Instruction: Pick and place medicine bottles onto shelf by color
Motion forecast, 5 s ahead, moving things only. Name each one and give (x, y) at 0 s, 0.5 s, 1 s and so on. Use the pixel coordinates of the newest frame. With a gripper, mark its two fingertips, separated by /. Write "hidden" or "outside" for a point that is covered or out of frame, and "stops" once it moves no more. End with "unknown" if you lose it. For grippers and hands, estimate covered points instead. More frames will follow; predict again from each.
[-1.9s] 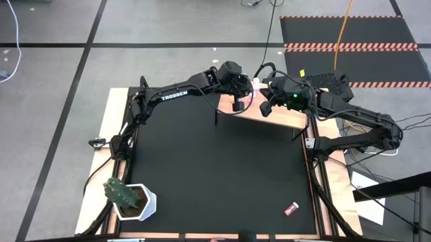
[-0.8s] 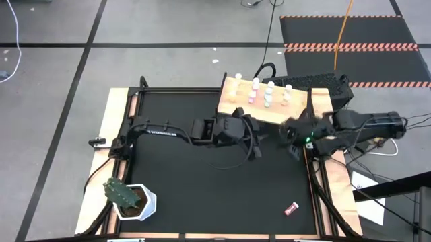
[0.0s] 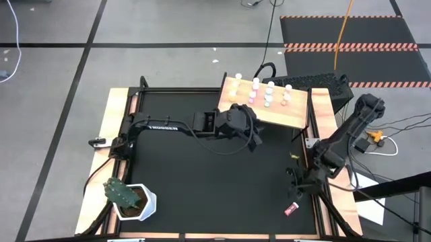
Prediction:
red medicine bottle with white cap: (291, 209) (291, 209) (291, 209) (291, 209) (291, 209) (290, 208) (283, 204) (266, 181) (257, 168) (256, 165) (258, 164)
robot's left gripper: (260, 120)/(265, 127) (250, 134)/(253, 142) (244, 138)/(246, 146) (234, 138)/(236, 146) (243, 137)/(246, 144) (243, 137)/(247, 144) (244, 138)/(247, 145) (256, 153)/(254, 162) (258, 161)/(253, 172) (257, 158)/(251, 169) (254, 158)/(251, 164)
robot's right gripper: (291, 195)/(291, 195) (295, 215)/(295, 215) (302, 219)/(305, 213) (304, 212)/(302, 205) (298, 210)/(295, 202) (296, 211)/(291, 204) (287, 209)/(286, 204) (266, 189)/(267, 188) (260, 171)/(260, 171) stops

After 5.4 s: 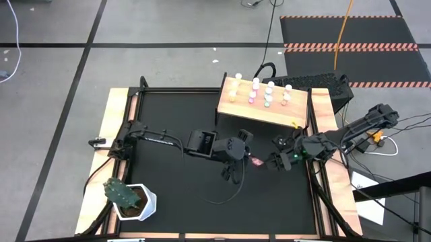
red medicine bottle with white cap: (259, 163) (264, 144) (277, 122) (279, 102) (276, 87) (272, 79) (270, 76) (270, 76) (270, 76) (274, 87) (280, 105)
robot's left gripper: (255, 157)/(252, 162) (259, 140)/(258, 146) (274, 122)/(274, 128) (277, 101)/(276, 107) (274, 85)/(273, 91) (269, 79)/(268, 85) (268, 77)/(267, 83) (268, 77)/(267, 83) (268, 77)/(267, 83) (268, 76)/(267, 85) (255, 69)/(255, 85)
robot's right gripper: (258, 168)/(256, 167) (266, 161)/(264, 157) (290, 125)/(290, 113) (290, 110)/(293, 93) (279, 80)/(285, 64) (268, 82)/(272, 70) (272, 81)/(274, 73) (271, 79)/(276, 65) (271, 79)/(273, 72) (273, 79)/(276, 73) (282, 102)/(285, 99)

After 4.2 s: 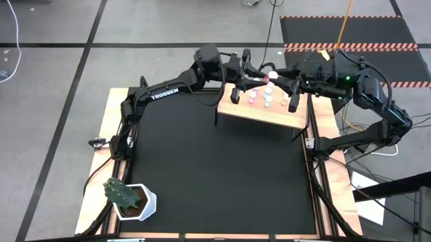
red medicine bottle with white cap: (270, 77) (276, 94) (283, 112) (285, 107) stops
robot's left gripper: (268, 78)/(267, 84) (265, 77)/(264, 90) (252, 71)/(253, 86) (249, 78)/(250, 93) (249, 77)/(250, 93) (249, 77)/(250, 93) (249, 78)/(250, 94) (247, 79)/(248, 95) (245, 74)/(247, 91) (230, 64)/(234, 75) (234, 97)/(234, 97)
robot's right gripper: (271, 79)/(273, 73) (277, 84)/(280, 79) (280, 110)/(284, 106) (282, 107)/(286, 104) (283, 104)/(287, 101) (281, 103)/(285, 100) (282, 102)/(286, 99) (282, 103)/(288, 99) (284, 102)/(292, 96) (279, 100)/(282, 93) (259, 137)/(258, 135)

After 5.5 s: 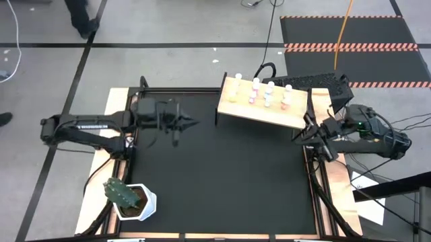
robot's left gripper: (203, 119)/(203, 119) (183, 133)/(183, 133) (178, 136)/(178, 136) (176, 137)/(176, 137) (176, 143)/(176, 145) (170, 151)/(170, 152) (172, 149)/(171, 150) stops
robot's right gripper: (296, 144)/(296, 144) (300, 133)/(300, 133) (280, 144)/(280, 144) (274, 148)/(274, 148) (272, 151)/(272, 151) stops

